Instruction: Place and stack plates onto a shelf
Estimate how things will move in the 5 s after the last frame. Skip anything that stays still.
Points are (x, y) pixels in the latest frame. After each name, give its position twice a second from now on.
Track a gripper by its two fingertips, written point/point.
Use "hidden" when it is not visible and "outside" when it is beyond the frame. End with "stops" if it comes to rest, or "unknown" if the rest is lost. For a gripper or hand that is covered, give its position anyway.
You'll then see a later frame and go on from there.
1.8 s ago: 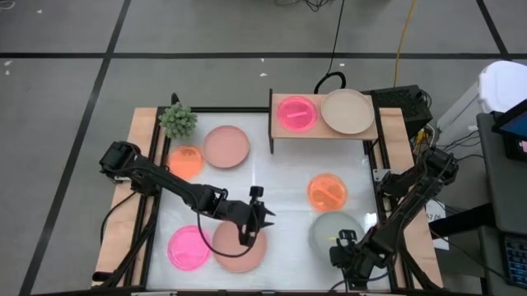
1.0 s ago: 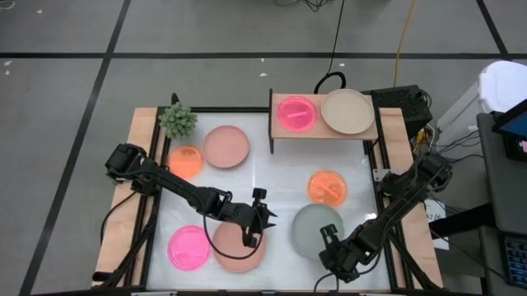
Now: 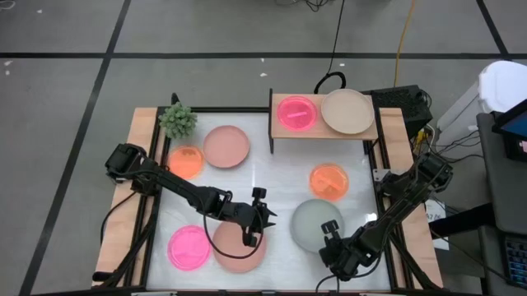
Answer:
grey-green plate: (317, 225) (315, 217) (322, 197) (325, 160) (329, 133) (341, 112) (346, 107) stops
robot's right gripper: (327, 252)/(327, 251) (326, 241)/(326, 241) (330, 220)/(330, 220) (332, 186)/(332, 186) (333, 158)/(333, 158) (343, 139)/(343, 139) (349, 127)/(349, 127) (348, 127)/(348, 127) (346, 130)/(346, 129) stops

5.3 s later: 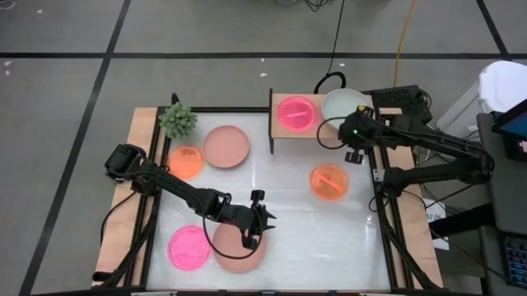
translucent hot pink plate: (189, 247) (189, 247) (189, 247) (189, 247) (189, 247) (189, 247) (191, 246) (193, 245) (188, 242) (206, 227) (231, 192)
robot's left gripper: (276, 219)/(275, 227) (264, 218)/(263, 226) (226, 221)/(224, 228) (203, 223)/(201, 230) (198, 222)/(196, 229) (199, 225)/(197, 232) (200, 225)/(199, 228) (201, 225)/(201, 225) (193, 221)/(193, 221) (204, 207)/(204, 207) (233, 177)/(233, 178)
robot's right gripper: (344, 136)/(346, 132) (334, 157)/(334, 156) (318, 188)/(318, 187) (320, 194)/(320, 194) stops

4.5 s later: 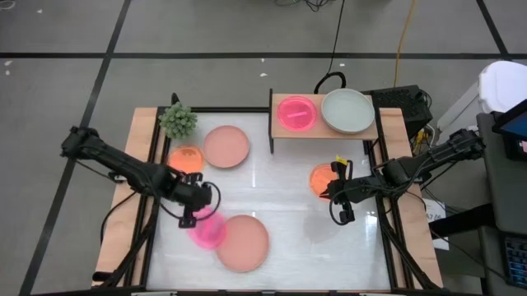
translucent hot pink plate: (206, 227) (231, 192) (257, 157) (282, 123) (296, 108) (301, 103) (300, 104) (299, 106) (298, 107) (297, 110) (297, 112)
robot's left gripper: (204, 207)/(204, 207) (233, 177)/(233, 178) (253, 142)/(253, 142) (262, 114)/(262, 115) (279, 101)/(279, 101) (281, 85)/(281, 86) (282, 92)/(282, 92) (278, 98)/(278, 98) (274, 99)/(275, 99) (278, 101)/(278, 101) (277, 99)/(279, 100)

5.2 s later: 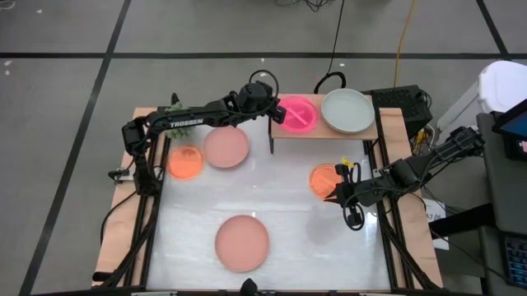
large pale pink plate: (242, 243) (242, 243) (242, 243) (242, 243) (242, 243) (242, 243) (242, 243) (242, 243) (245, 243) (249, 228) (257, 212)
robot's left gripper: (276, 99)/(279, 100) (281, 109)/(284, 112) (273, 154)/(274, 158) (266, 187)/(266, 192) (247, 199)/(247, 203) (234, 220)/(235, 224) (232, 220)/(233, 224) (233, 219)/(233, 223) (233, 218)/(234, 222) (234, 216)/(234, 220) (235, 210)/(235, 214)
robot's right gripper: (324, 199)/(324, 199) (325, 198)/(325, 198) (323, 196)/(323, 196) (307, 201)/(307, 201) (286, 213)/(285, 212) (278, 220)/(278, 219) (268, 235)/(267, 234) (271, 246)/(266, 241) (269, 247)/(265, 244) (267, 246)/(266, 246) (271, 232)/(271, 232)

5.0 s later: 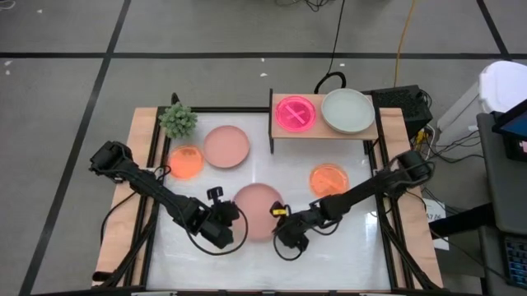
large pale pink plate: (257, 212) (273, 189) (290, 166) (303, 142) (317, 118) (332, 104) (341, 103) (348, 103) (348, 105) stops
robot's left gripper: (235, 210)/(235, 214) (237, 199)/(238, 203) (237, 198)/(239, 202) (242, 200)/(243, 203) stops
robot's right gripper: (271, 232)/(271, 232) (287, 211)/(287, 211) (297, 193)/(297, 193) (303, 170)/(303, 170) (313, 145)/(313, 145) (325, 121)/(325, 121) (334, 115)/(335, 115) (333, 121)/(333, 121) (333, 122)/(333, 122) (335, 123)/(335, 123) (337, 126)/(340, 121)

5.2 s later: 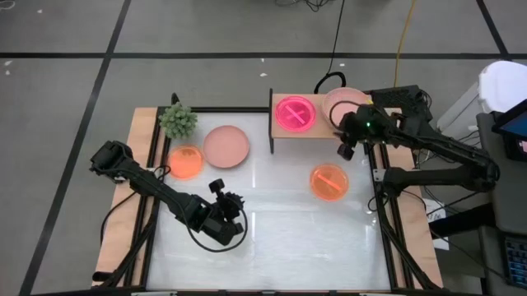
translucent orange plate: (185, 162) (185, 162) (185, 162) (185, 162) (185, 162) (185, 162) (185, 162) (186, 162) (187, 163) (198, 163) (213, 164)
robot's left gripper: (243, 197)/(244, 201) (223, 199)/(225, 202) (196, 187)/(199, 189) (190, 174)/(195, 178) (188, 170)/(195, 176) (192, 172)/(195, 176) (193, 173)/(195, 176) (194, 172)/(196, 174) (195, 173)/(195, 173) (201, 178)/(201, 178) (216, 186)/(216, 186)
robot's right gripper: (333, 133)/(336, 128) (318, 167)/(318, 161) (319, 181)/(318, 175) stops

